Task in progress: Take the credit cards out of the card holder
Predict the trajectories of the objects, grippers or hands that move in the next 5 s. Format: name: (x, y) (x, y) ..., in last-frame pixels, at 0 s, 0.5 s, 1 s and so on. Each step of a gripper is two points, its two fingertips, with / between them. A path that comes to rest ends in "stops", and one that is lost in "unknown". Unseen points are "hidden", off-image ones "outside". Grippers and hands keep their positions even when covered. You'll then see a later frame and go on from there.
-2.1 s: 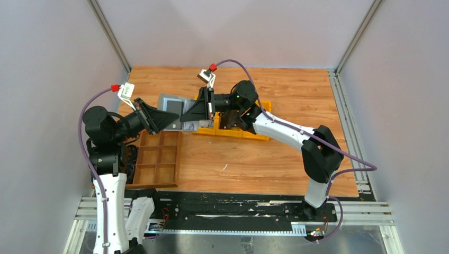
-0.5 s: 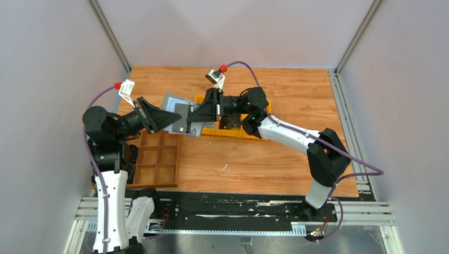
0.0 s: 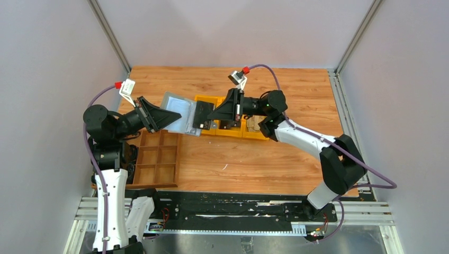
grey-blue card holder: (182, 114) (182, 116) (182, 119) (182, 124) (185, 129) (188, 134) (188, 133) (189, 133) (190, 136) (190, 141) (191, 133)
black credit card: (203, 115) (228, 103) (230, 111) (230, 119) stops
silver-white credit card: (194, 120) (194, 121) (193, 125) (192, 129) (194, 136) (196, 141) (197, 142) (198, 143) (198, 145) (197, 147) hidden
robot's left gripper: (180, 113)/(180, 114) (178, 114)/(179, 115) (178, 119)/(179, 120) (177, 122)/(178, 123) (177, 125)/(178, 127) (184, 133)/(185, 135) (183, 133)/(186, 140) (181, 132)/(184, 137) (183, 136)/(183, 137) (183, 141)/(184, 142) (181, 135)/(189, 151)
robot's right gripper: (208, 116)/(208, 116) (233, 102)/(233, 102) (231, 117)/(231, 117) (231, 116)/(235, 116) (211, 104)/(214, 94) (191, 136)/(189, 119) (188, 128)/(188, 128) (193, 125)/(193, 125) (194, 131)/(192, 118) (189, 145)/(187, 132) (190, 133)/(190, 132)

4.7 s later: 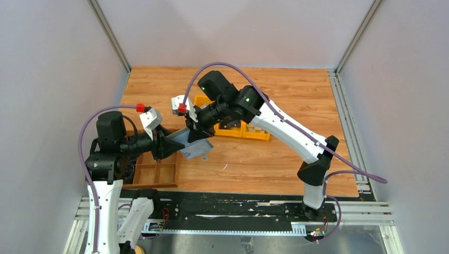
grey-blue card holder: (189, 142) (193, 125) (194, 115) (194, 111) (192, 112) (191, 115) (190, 120) (189, 125) (193, 121) (196, 117) (196, 119)
silver-white credit card: (197, 149) hidden hidden (187, 122) (184, 122) (181, 121) (179, 124) (178, 127) (181, 123) (185, 118) (184, 119)
robot's left gripper: (182, 138)/(185, 145) (181, 135)/(188, 150) (182, 122)/(189, 131) (173, 114)/(185, 123) (184, 118)/(184, 119) (181, 119)/(181, 119) (180, 129)/(180, 130) (178, 128)/(187, 136) (182, 124)/(187, 131) (182, 116)/(185, 120) (183, 116)/(185, 119)
robot's right gripper: (188, 140)/(188, 139) (197, 127)/(197, 126) (198, 112)/(198, 112) (200, 109)/(200, 108) (199, 106)/(199, 105) (199, 113)/(200, 108) (195, 125)/(195, 121) (196, 123)/(196, 123) (206, 112)/(206, 112) (207, 114)/(206, 113) (204, 118)/(204, 117)

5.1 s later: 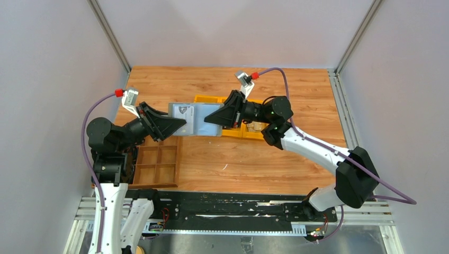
grey-blue card holder: (196, 119) (191, 119) (187, 118) (189, 121) (191, 121) (192, 121) (191, 120) (190, 118) (189, 120) (189, 122) (187, 120)
robot's right gripper: (204, 118)/(204, 118) (203, 118)/(203, 114) (214, 103)/(218, 99) (189, 124)/(191, 122) (188, 123)/(188, 123) (188, 123)/(188, 123) (193, 126)/(193, 126) (196, 122)/(194, 121) (194, 118)/(194, 118) (197, 120)/(197, 120) (196, 119)/(194, 119)

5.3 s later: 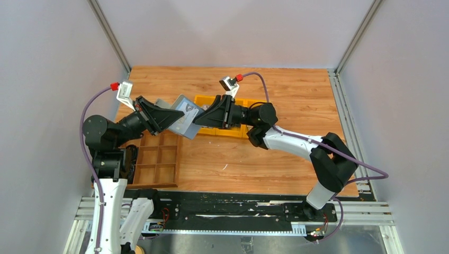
grey-blue card holder: (184, 116) (185, 116) (186, 114) (185, 114) (182, 112) (174, 108) (187, 126) (189, 141) stops
silver-white credit card: (184, 116) (184, 115) (184, 113) (184, 113) (187, 116) (202, 111) (219, 104) (225, 114) (224, 108) (207, 108) (206, 116)
robot's left gripper: (183, 110)/(183, 110) (182, 109)/(182, 109) (181, 106)/(181, 106) (180, 104)/(180, 105) (178, 102)/(178, 102) (169, 99)/(169, 99) (181, 119)/(181, 119) (182, 133)/(182, 134) stops
robot's right gripper: (195, 121)/(193, 120) (190, 117)/(189, 116) (190, 115)/(190, 115) (191, 115)/(191, 115) (193, 117)/(193, 117) (208, 111)/(208, 111) (224, 105)/(224, 105) (227, 113)/(227, 113) (227, 107)/(227, 107) (208, 108)/(209, 108) (203, 101)/(213, 99)

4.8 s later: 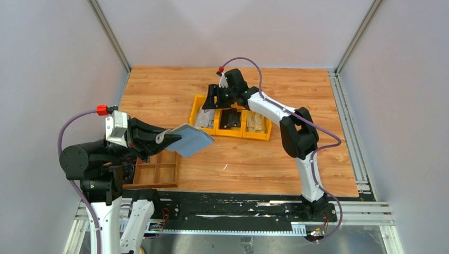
grey-blue card holder: (189, 140) (189, 140) (189, 139) (186, 138) (182, 136) (178, 133) (181, 125) (185, 122) (190, 108) (192, 117) (192, 126)
robot's left gripper: (181, 132)/(181, 133) (181, 133)/(181, 134) (181, 131)/(181, 132) (177, 125)/(177, 126) (171, 131)/(172, 132) (168, 124)/(169, 125) (173, 120)/(173, 120) (178, 124)/(179, 125) (164, 114)/(180, 136) (164, 119)/(177, 138) (166, 122)/(174, 134)
robot's right gripper: (203, 108)/(213, 107) (209, 113)/(210, 101) (211, 139)/(200, 125) (189, 135)/(189, 135) (184, 139)/(184, 138) (182, 141)/(187, 133) (186, 128)/(186, 128) (190, 128)/(190, 128) (196, 114)/(196, 114) (191, 122)/(191, 122) (197, 132)/(197, 133)

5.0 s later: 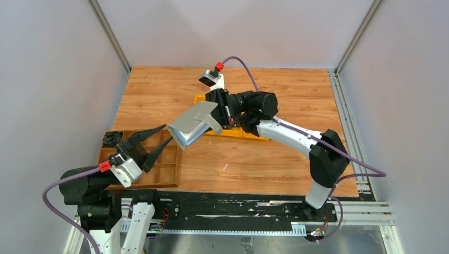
grey-blue card holder: (193, 125) (187, 137) (183, 146) (182, 141) (186, 129) (189, 124) (191, 125) hidden hidden hidden (187, 127)
robot's left gripper: (165, 122)/(174, 134) (170, 127)/(179, 147) (173, 136)/(178, 149) (174, 132)/(184, 158) (176, 129)/(185, 152) (166, 117)/(182, 141) (167, 112)/(184, 137) (182, 117)/(194, 141) (181, 113)/(196, 133) (176, 120)/(180, 123) (181, 120)/(182, 121)
robot's right gripper: (197, 131)/(197, 132) (186, 146)/(185, 147) (184, 149)/(184, 150) (189, 142)/(189, 143) (193, 127)/(193, 127) (192, 133)/(193, 132) (207, 126)/(208, 125) (196, 127)/(197, 126) (193, 128)/(194, 127) (195, 131)/(195, 130) (201, 148)/(208, 135)

